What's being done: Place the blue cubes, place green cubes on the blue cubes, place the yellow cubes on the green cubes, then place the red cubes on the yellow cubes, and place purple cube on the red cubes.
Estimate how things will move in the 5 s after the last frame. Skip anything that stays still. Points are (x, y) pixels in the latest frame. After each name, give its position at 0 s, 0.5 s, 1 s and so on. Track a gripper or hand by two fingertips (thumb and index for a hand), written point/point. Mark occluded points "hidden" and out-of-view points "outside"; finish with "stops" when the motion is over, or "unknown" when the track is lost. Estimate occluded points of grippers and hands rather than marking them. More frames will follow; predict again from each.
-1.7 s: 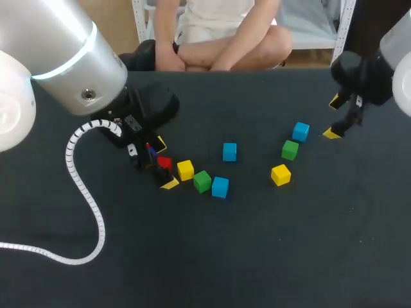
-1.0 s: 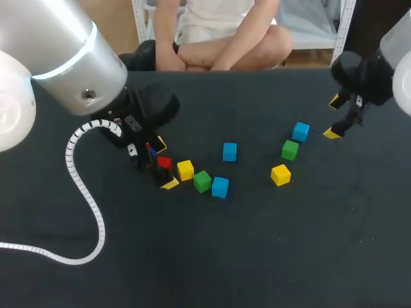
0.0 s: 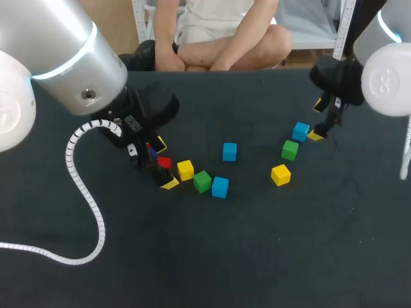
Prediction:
hand on the right: (205, 81)/(210, 88) (198, 76)/(204, 84) (190, 71)/(197, 80) (187, 69)/(195, 78) (187, 69)/(194, 78) (187, 69)/(194, 78) (187, 69)/(192, 77) (196, 44)/(200, 52) (206, 34)/(210, 41) (198, 73)/(203, 80) (198, 73)/(203, 80)
robot's right gripper: (313, 137)/(318, 111) (312, 129)/(316, 104) (312, 130)/(316, 104) (309, 133)/(313, 107) (307, 133)/(314, 108) (310, 140)/(317, 116) (310, 144)/(315, 120) (305, 144)/(310, 120) (302, 141)/(308, 117) (302, 136)/(307, 112) (300, 139)/(305, 116)

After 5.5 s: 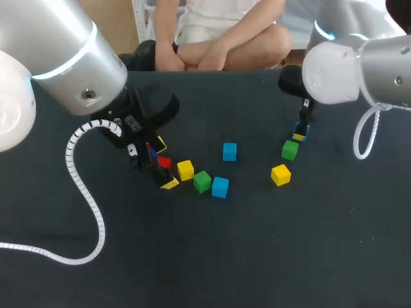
blue cube: (301, 132) (301, 130) (301, 130) (301, 130) (301, 126) (301, 123) (299, 122) (292, 130) (282, 141) (271, 146) (269, 146)
hand on the right: (196, 73)/(202, 80) (196, 68)/(201, 74) (202, 54)/(208, 61) (205, 59)/(209, 67) (204, 62)/(207, 69) (202, 62)/(206, 68) (189, 61)/(197, 66) (183, 58)/(189, 65) (191, 66)/(197, 72) (196, 70)/(201, 76) (197, 71)/(202, 77)
robot's right gripper: (298, 138)/(304, 115) (299, 137)/(304, 116) (304, 137)/(309, 116) (303, 137)/(306, 119) (304, 132)/(305, 125) (306, 129)/(306, 121) (304, 127)/(303, 119) (297, 136)/(296, 127) (286, 149)/(285, 139) (274, 153)/(272, 143) (274, 153)/(272, 142)

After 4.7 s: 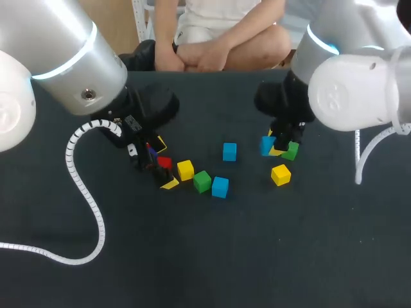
blue cube: (268, 146) (269, 146) (258, 151) (256, 152) (254, 153) stops
robot's right gripper: (273, 153)/(272, 143) (274, 152)/(272, 142) (263, 158)/(262, 148) (264, 159)/(263, 149) (258, 160)/(256, 150) (257, 160)/(256, 151) (258, 160)/(257, 150) (257, 157)/(256, 147) (257, 160)/(256, 150) stops

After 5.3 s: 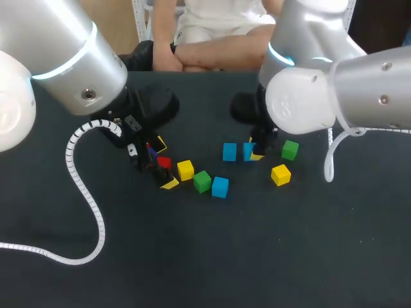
robot's right gripper: (254, 158)/(253, 149) (254, 158)/(252, 149) (252, 157)/(251, 148) (252, 157)/(251, 148) (252, 158)/(251, 149) (252, 158)/(251, 149) (253, 157)/(252, 148) (252, 158)/(251, 148) (252, 160)/(250, 147) (255, 163)/(252, 138) (267, 158)/(263, 131)

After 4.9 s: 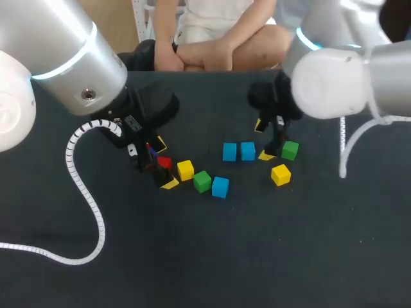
hand on the right: (204, 72)/(211, 80) (204, 72)/(211, 80) (204, 72)/(211, 80) (204, 72)/(211, 80) (204, 72)/(211, 80) (204, 72)/(210, 80) (202, 72)/(208, 80) (201, 73)/(207, 80) (201, 73)/(207, 80) (201, 73)/(206, 80) (197, 72)/(202, 79)
robot's left gripper: (161, 150)/(172, 183) (161, 150)/(172, 183) (161, 150)/(172, 183) (161, 150)/(172, 183) (161, 150)/(172, 183) (161, 150)/(172, 183) (161, 150)/(172, 183) (161, 150)/(172, 183) (193, 159)/(196, 199) (204, 174)/(208, 211) (206, 172)/(208, 206)
robot's right gripper: (262, 158)/(259, 132) (274, 158)/(268, 131) (282, 157)/(277, 130) (285, 160)/(281, 132) (286, 159)/(281, 131) (289, 157)/(283, 128) stops

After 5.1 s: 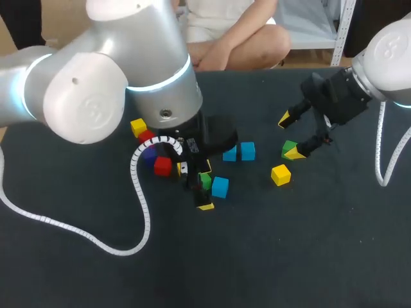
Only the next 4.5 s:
robot's left gripper: (206, 172)/(208, 206) (208, 171)/(209, 205) (226, 172)/(223, 206) (229, 179)/(226, 211) (227, 175)/(224, 207) (229, 175)/(225, 206) (225, 178)/(221, 209) (223, 173)/(219, 203) (224, 170)/(220, 199) (222, 171)/(218, 200)

